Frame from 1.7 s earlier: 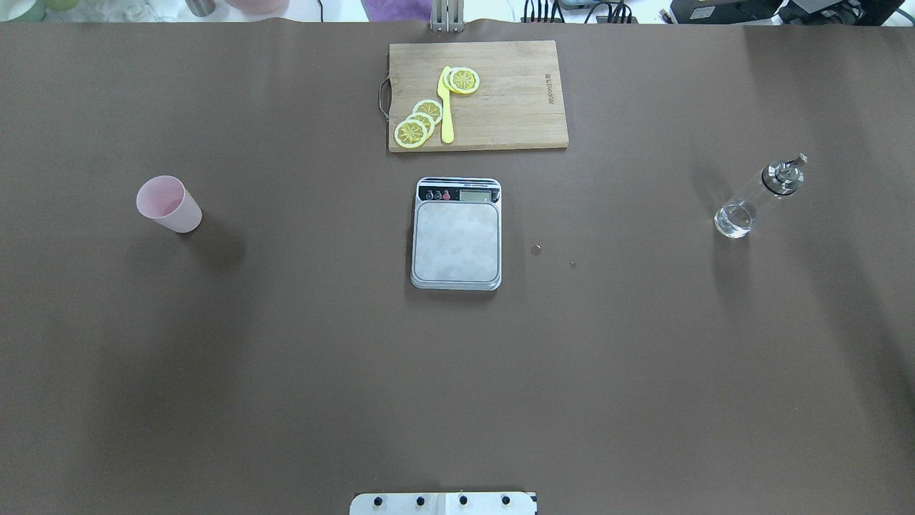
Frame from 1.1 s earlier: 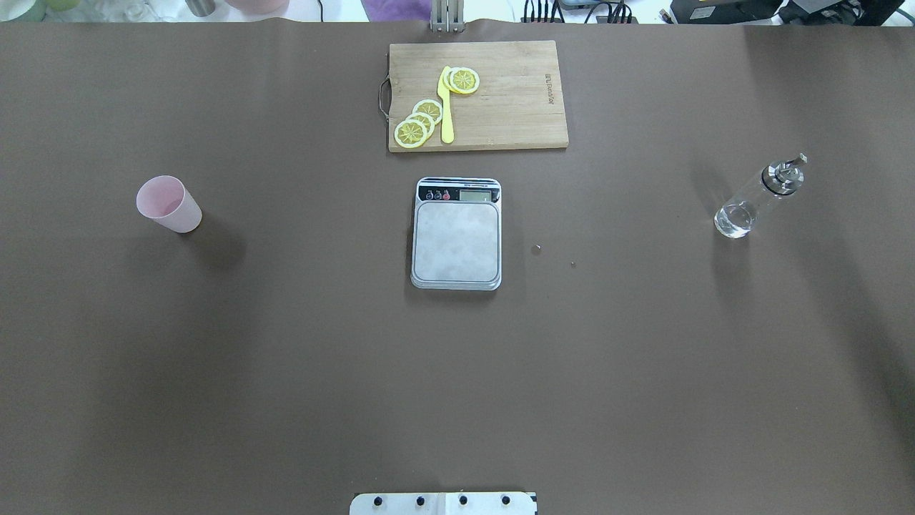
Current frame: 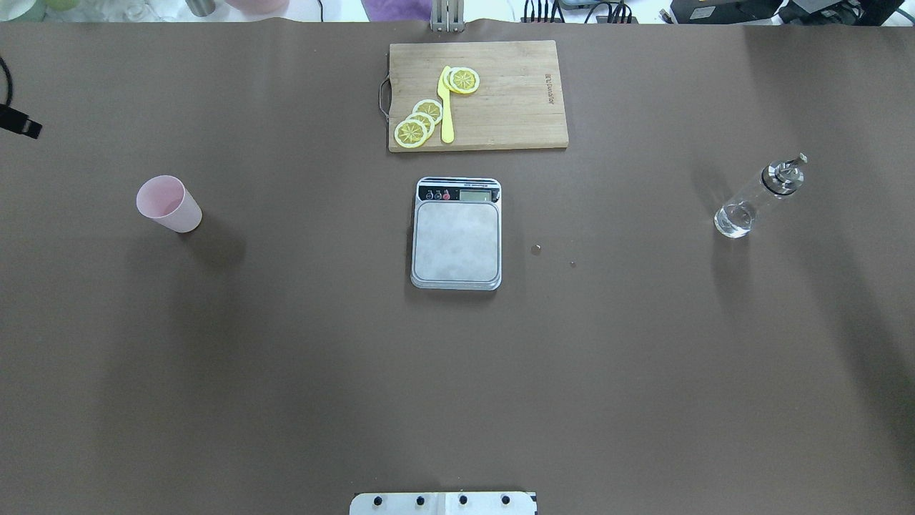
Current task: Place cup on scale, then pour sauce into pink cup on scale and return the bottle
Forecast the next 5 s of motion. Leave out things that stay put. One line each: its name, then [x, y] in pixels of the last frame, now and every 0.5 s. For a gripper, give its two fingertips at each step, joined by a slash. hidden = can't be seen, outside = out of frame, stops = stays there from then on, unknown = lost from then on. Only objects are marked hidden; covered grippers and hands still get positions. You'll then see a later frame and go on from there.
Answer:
pink cup: [169, 205] [169, 205] [169, 205] [169, 205] [184, 195] [286, 184] [394, 194] [448, 211] [458, 220] stops
robot's left gripper: [16, 134]/[66, 151] [106, 177]/[153, 186] [126, 187]/[163, 194] [140, 194]/[165, 199] [169, 184]/[170, 184] [252, 161]/[254, 161] [377, 191]/[378, 191] [424, 203]/[425, 204] [433, 212]/[434, 212] [437, 215]/[439, 215] [413, 205]/[454, 210]

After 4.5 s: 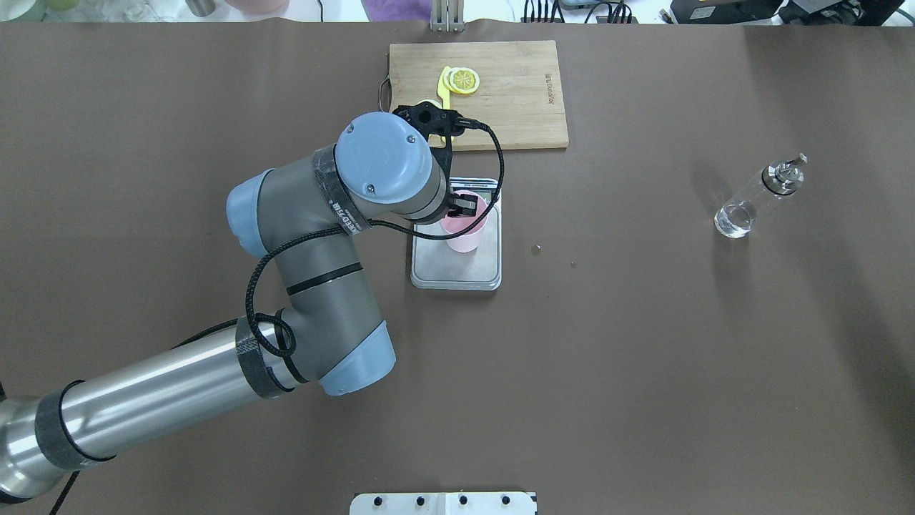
robot's left gripper: [437, 215]/[439, 215] [413, 204]/[454, 210] [282, 132]/[337, 145] [43, 87]/[98, 114] outside outside stops
robot's right gripper: outside outside outside [853, 214]/[909, 218] [804, 231]/[864, 234] [768, 235]/[828, 234] [751, 229]/[806, 226] [724, 225]/[775, 220] [720, 225]/[771, 219] [726, 220]/[778, 213] [723, 207]/[774, 200]

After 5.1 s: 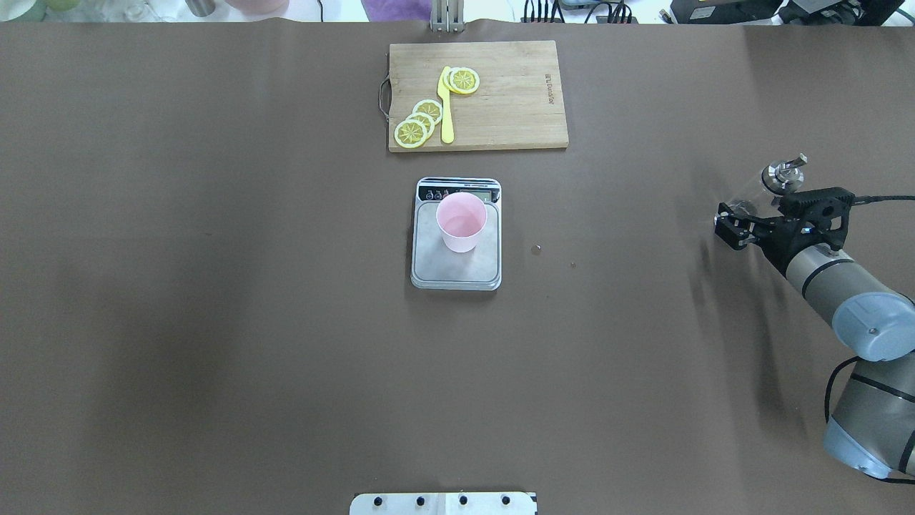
clear glass bottle with metal spout: [758, 199] [758, 199] [758, 198] [759, 197] [750, 189] [724, 183] [664, 199] [628, 216] [613, 220] [609, 217] [603, 212]
robot's right gripper: [722, 205]/[774, 198] [724, 199]/[773, 193] [726, 194]/[762, 189] [729, 192]/[765, 187] [719, 187]/[757, 178] [697, 186]/[738, 176] [645, 205]/[685, 190] [615, 226]/[651, 207] [604, 228]/[637, 206] [613, 223]/[640, 197] [606, 219]/[632, 191]

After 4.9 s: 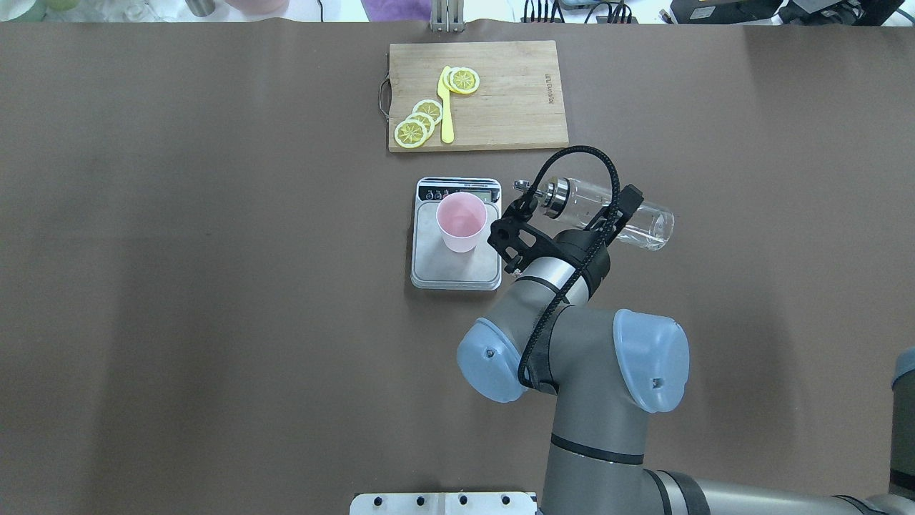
clear glass bottle with metal spout: [605, 212] [596, 214] [586, 212] [583, 209] [583, 207] [583, 198] [582, 195] [571, 195] [573, 197] [576, 200] [577, 205]
robot's right gripper: [609, 220]/[634, 192] [604, 221]/[626, 192] [596, 218]/[612, 188] [596, 215]/[610, 184] [599, 212]/[611, 182] [601, 205]/[612, 173] [603, 202]/[612, 170] [593, 201]/[600, 169] [594, 204]/[600, 172] [601, 205]/[607, 174] [599, 211]/[605, 180]

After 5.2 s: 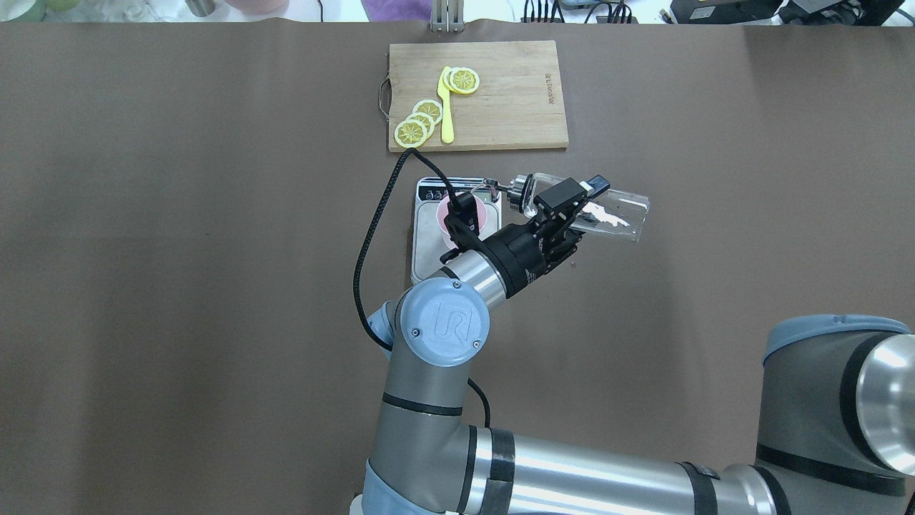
clear glass bottle with metal spout: [576, 206] [572, 211] [561, 210] [575, 198] [596, 180] [627, 176] [670, 179] [706, 184] [718, 188] [702, 182] [694, 179]
robot's right gripper: [599, 212]/[605, 182] [595, 216]/[605, 188] [578, 217]/[591, 190] [582, 209]/[605, 181] [595, 192]/[626, 164] [615, 195]/[651, 170] [650, 197]/[688, 176] [688, 198]/[728, 182] [691, 198]/[727, 188] [670, 186]/[704, 179] [663, 181]/[698, 175]

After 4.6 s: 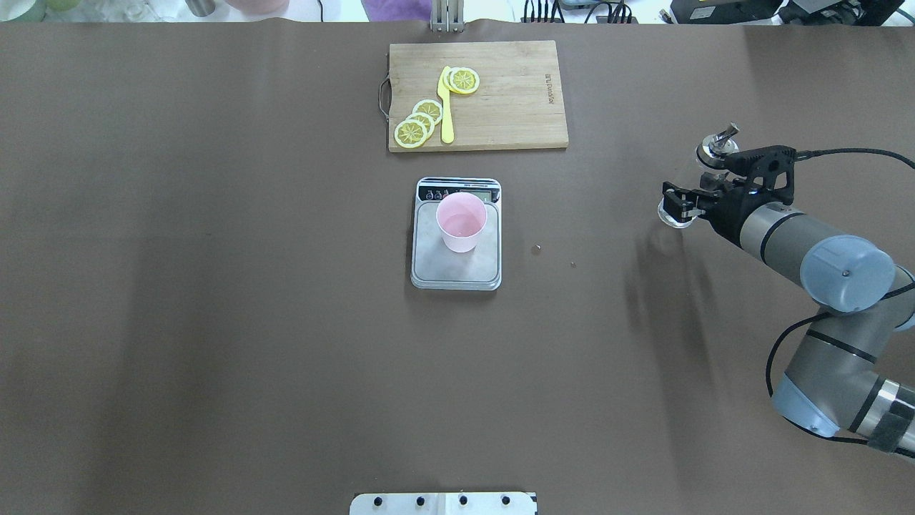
clear glass bottle with metal spout: [696, 180] [694, 179] [696, 184] [699, 190] [704, 194] stops
robot's right gripper: [666, 185]/[700, 178] [664, 181]/[699, 175] [667, 184]/[703, 178] [671, 192]/[706, 186] [675, 195]/[709, 189] [670, 202]/[720, 193] [669, 202]/[718, 193] [687, 224]/[737, 214] [710, 248]/[762, 238] [762, 244]/[814, 234] [871, 192]/outside

